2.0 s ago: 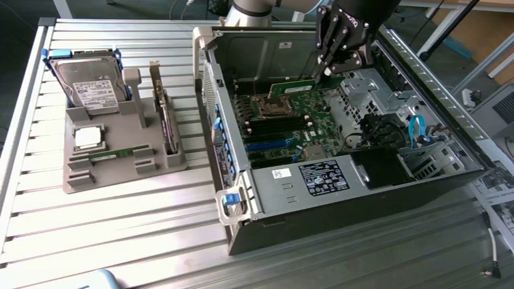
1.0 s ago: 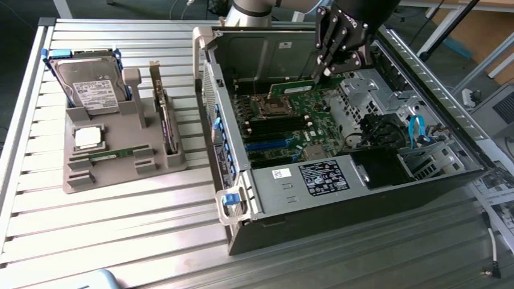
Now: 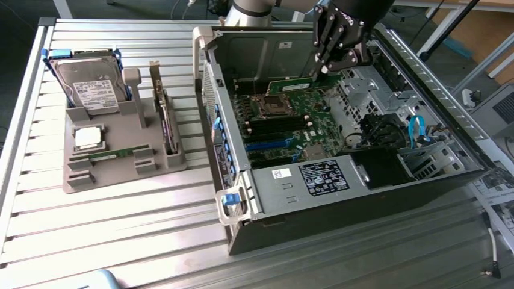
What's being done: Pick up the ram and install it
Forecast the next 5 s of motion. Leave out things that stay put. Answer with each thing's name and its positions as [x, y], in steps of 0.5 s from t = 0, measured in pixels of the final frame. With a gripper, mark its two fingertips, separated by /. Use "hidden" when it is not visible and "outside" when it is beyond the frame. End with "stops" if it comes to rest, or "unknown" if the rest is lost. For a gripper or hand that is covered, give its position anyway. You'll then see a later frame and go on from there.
green RAM stick: [303, 84] [302, 83] [301, 82] [299, 80] [298, 78] [297, 77] [296, 75] [295, 73] stops
gripper: [318, 77]/[319, 78] [317, 76]/[318, 77] [316, 75]/[317, 76] [315, 74]/[315, 75] [312, 71]/[313, 72] [311, 70]/[312, 71] [311, 70]/[312, 71] stops

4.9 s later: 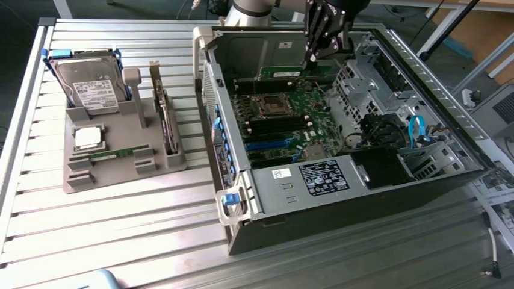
green RAM stick: [295, 71] [295, 71] [294, 72] [293, 75] [292, 78] [291, 81] [289, 85] [288, 89] [287, 91] stops
gripper: [309, 67]/[309, 67] [309, 67]/[309, 67] [309, 67]/[309, 67] [308, 69]/[308, 70] [306, 73]/[307, 74] [305, 77]/[305, 77] [303, 81]/[303, 81] [302, 84]/[302, 84] [300, 87]/[301, 88] [299, 90]/[300, 90] [299, 91]/[299, 92]

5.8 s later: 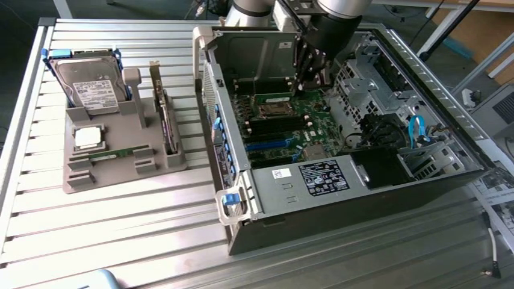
gripper: [298, 93]/[298, 94] [297, 95]/[297, 96] [296, 97]/[296, 98] [295, 100]/[295, 101] stops

